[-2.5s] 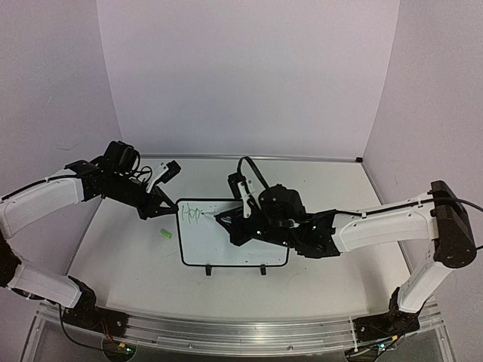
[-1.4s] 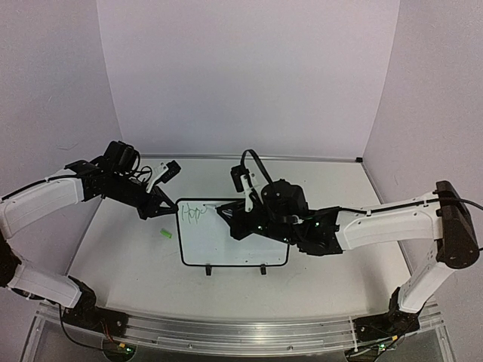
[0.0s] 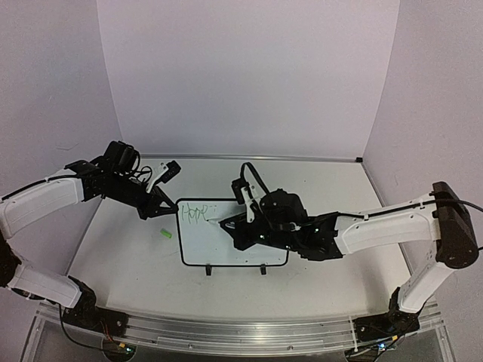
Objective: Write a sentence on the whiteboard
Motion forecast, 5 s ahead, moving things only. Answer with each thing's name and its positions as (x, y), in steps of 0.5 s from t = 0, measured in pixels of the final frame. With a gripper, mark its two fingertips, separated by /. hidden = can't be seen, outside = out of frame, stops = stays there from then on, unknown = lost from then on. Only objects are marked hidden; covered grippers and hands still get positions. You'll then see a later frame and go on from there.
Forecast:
white marker with green tip: (221, 223) (224, 221) (229, 217) (241, 218) (242, 212) (241, 207) (238, 213) (237, 225) (234, 219) (236, 218) (239, 215)
right gripper: (219, 222)/(220, 225) (222, 220)/(223, 223) (227, 216)/(229, 219) (239, 216)/(240, 220) (240, 211)/(240, 214) (240, 206)/(240, 209) (235, 211)/(236, 215) (234, 223)/(235, 227) (231, 218)/(232, 222) (233, 216)/(234, 220) (237, 213)/(238, 217)

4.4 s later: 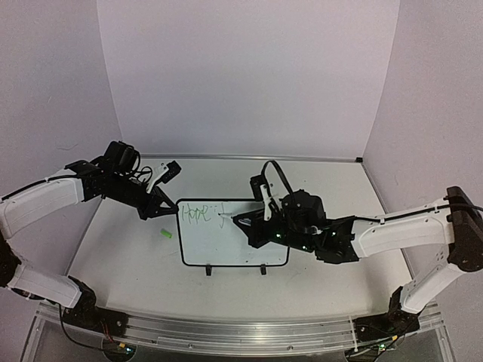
white marker with green tip: (235, 219) (239, 215) (241, 214) (243, 216) (243, 218) (243, 217) (244, 214) (249, 209) (248, 211) (248, 211) (250, 219)
right gripper: (232, 217)/(233, 221) (237, 214)/(237, 217) (238, 213)/(239, 216) (240, 214)/(241, 218) (240, 217)/(241, 221) (241, 215)/(241, 219) (241, 213)/(242, 217) (247, 208)/(248, 211) (246, 210)/(247, 213) (246, 210)/(247, 213) (247, 217)/(248, 221)

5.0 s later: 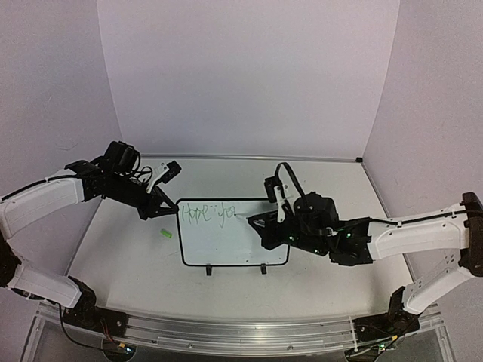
white marker with green tip: (250, 219) (249, 218) (252, 215) (254, 213) (258, 210) (268, 209) (273, 211) (270, 211) (269, 210) (263, 223) (266, 218)
right gripper: (247, 217)/(248, 221) (247, 216)/(248, 220) (250, 213)/(250, 217) (252, 211)/(252, 215) (256, 209)/(256, 212) (266, 207)/(266, 211) (271, 209)/(271, 213) (268, 209)/(268, 213) (267, 208)/(267, 212) (261, 220)/(261, 224) (264, 215)/(264, 220)

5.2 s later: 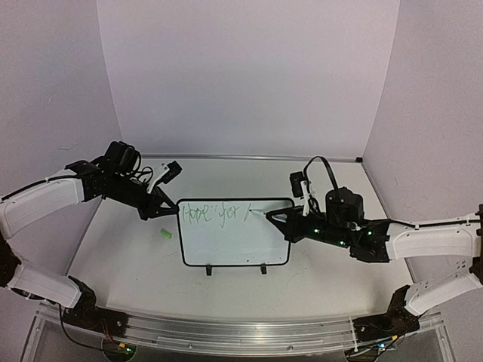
white marker with green tip: (268, 215) (269, 221) (273, 219) (275, 217) (272, 213) (272, 218) (275, 218) (276, 216) (277, 217) (280, 216) (279, 223)
right gripper: (266, 213)/(266, 217) (266, 219)/(267, 223) (271, 217)/(271, 221) (273, 215)/(274, 219) (270, 211)/(271, 215) (269, 216)/(269, 220) (272, 216)/(273, 220) (274, 214)/(274, 218) (275, 215)/(275, 219) (278, 214)/(278, 218) (276, 221)/(276, 225)

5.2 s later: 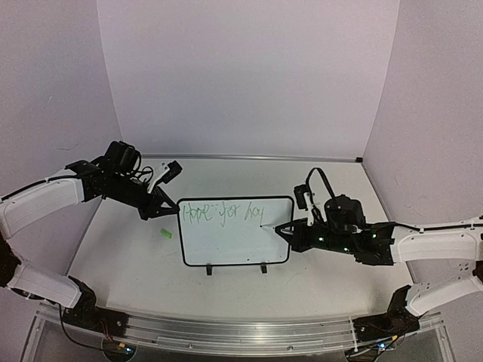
white marker with green tip: (278, 228) (282, 219) (282, 215) (283, 211) (282, 216) (282, 217) (286, 215) (287, 225) (290, 225) (289, 217) (288, 214)
right gripper: (275, 227)/(275, 231) (280, 218)/(280, 221) (280, 213)/(280, 217) (281, 209)/(282, 213) (280, 214)/(280, 218) (280, 216)/(280, 219) (284, 213)/(284, 217) (285, 223)/(285, 227) (287, 223)/(288, 227) (286, 216)/(286, 220) (286, 212)/(286, 216)

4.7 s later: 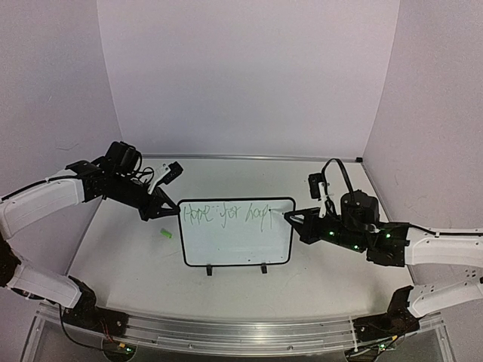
white marker with green tip: (286, 215) (289, 213) (290, 216) (288, 218) (295, 211) (296, 215) (300, 216) (299, 216) (295, 220) (294, 226) (284, 227)
right gripper: (284, 213)/(284, 217) (288, 211)/(288, 215) (287, 214)/(288, 218) (286, 216)/(287, 221) (294, 209)/(294, 214) (295, 213)/(294, 217) (299, 213)/(298, 218) (297, 213)/(297, 218) (293, 219)/(293, 223) (291, 224)/(292, 229) (281, 225)/(282, 230)

